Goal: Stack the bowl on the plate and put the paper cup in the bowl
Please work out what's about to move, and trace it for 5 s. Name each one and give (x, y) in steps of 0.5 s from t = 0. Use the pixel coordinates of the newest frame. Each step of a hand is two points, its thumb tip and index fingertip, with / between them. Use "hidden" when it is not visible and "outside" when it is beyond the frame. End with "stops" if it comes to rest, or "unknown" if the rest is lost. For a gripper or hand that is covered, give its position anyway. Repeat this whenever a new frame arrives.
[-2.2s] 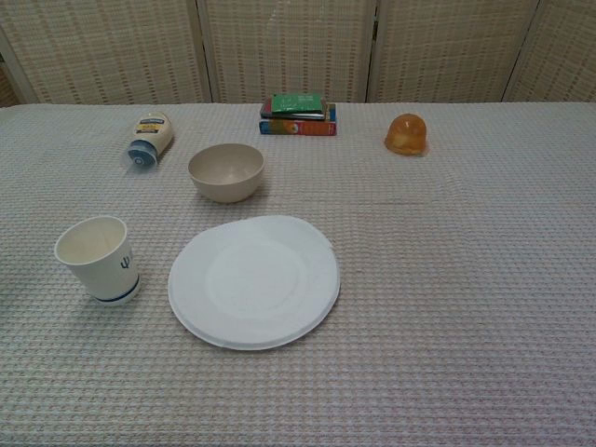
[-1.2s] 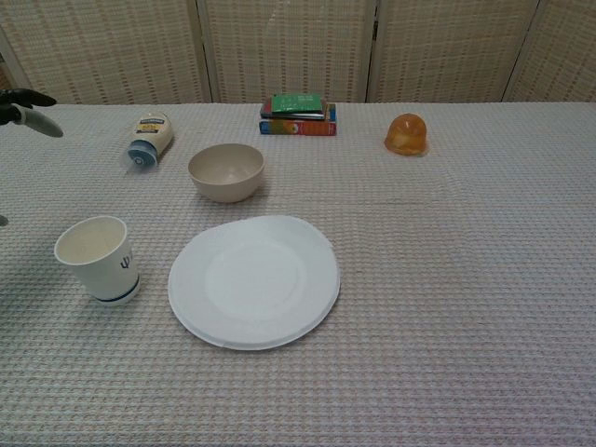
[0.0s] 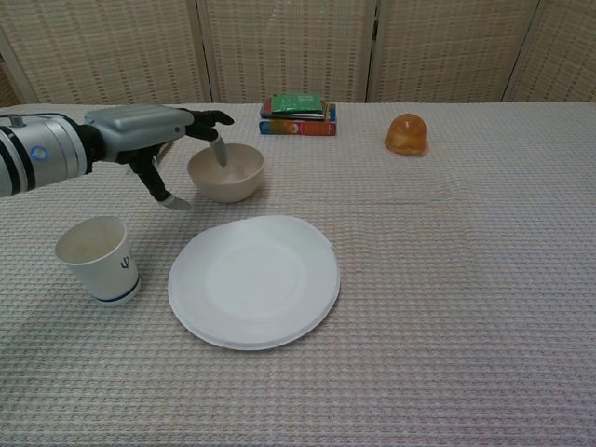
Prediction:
beige bowl: (226, 172) (226, 172) (242, 171) (257, 168) (256, 161) (257, 161) (244, 205) (237, 233) (239, 248) (251, 259) (252, 257)
five-fingered robot hand: (189, 207)/(223, 165) (203, 203)/(235, 178) (218, 195)/(235, 179) (232, 188)/(234, 178) (235, 188)/(236, 178) (226, 194)/(226, 183) (214, 239)/(214, 229) (209, 268)/(210, 258) (215, 284)/(216, 273) (225, 301)/(233, 282) (202, 292)/(232, 246)

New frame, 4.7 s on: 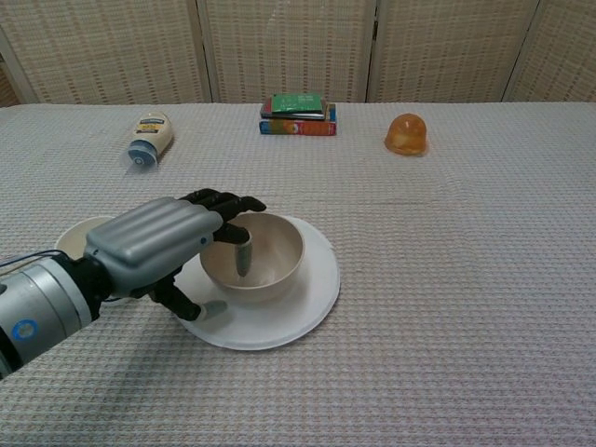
white paper cup: (100, 260) (100, 260) (100, 260) (100, 260) (100, 260) (100, 260) (100, 260) (99, 259) (100, 253) (127, 240) (166, 193)
five-fingered robot hand: (225, 305)/(242, 276) (186, 284)/(226, 225) (127, 252)/(180, 185) (123, 259)/(185, 192) (117, 266)/(186, 197) (92, 274)/(158, 204) (84, 280)/(142, 220) (84, 281)/(131, 234) (89, 273)/(127, 233) (116, 262)/(155, 222) (157, 217)/(196, 179)

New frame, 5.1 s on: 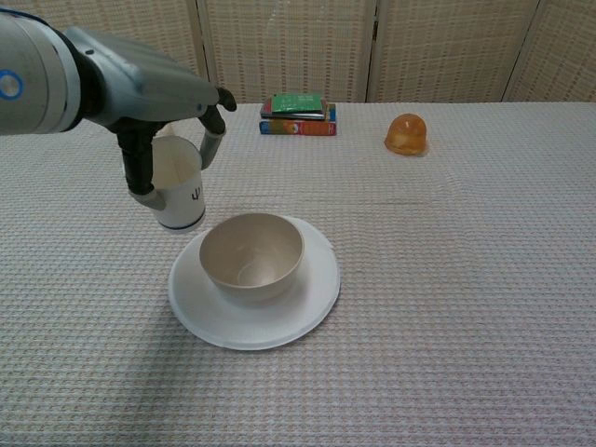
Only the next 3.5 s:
white paper cup: (172, 183) (213, 205) (241, 227) (243, 243) stops
five-fingered robot hand: (164, 206)/(203, 169) (210, 228)/(248, 189) (238, 250)/(275, 212) (241, 266)/(277, 229) (246, 270)/(286, 229) (250, 266)/(308, 205) (191, 158)/(258, 61) outside

